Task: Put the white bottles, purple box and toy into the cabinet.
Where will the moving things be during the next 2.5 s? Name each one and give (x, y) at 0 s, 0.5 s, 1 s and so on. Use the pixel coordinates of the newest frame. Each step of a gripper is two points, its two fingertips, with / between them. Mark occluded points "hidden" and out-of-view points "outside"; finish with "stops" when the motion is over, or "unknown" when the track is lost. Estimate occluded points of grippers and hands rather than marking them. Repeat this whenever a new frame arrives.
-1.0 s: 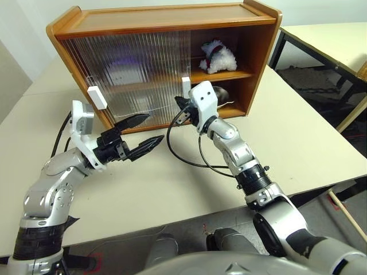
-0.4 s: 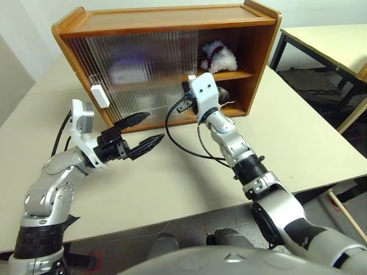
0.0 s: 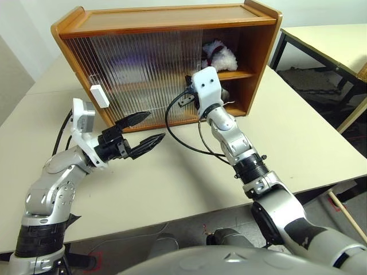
ribbed glass sliding door with white handle: (156, 74) (161, 74) (179, 73) (201, 71) (218, 70) (218, 70)
right gripper: (186, 77)/(190, 76) (193, 84)/(197, 82) (210, 80)/(214, 80) (229, 78)/(233, 78) (245, 81)/(249, 81) (245, 88)/(249, 88)

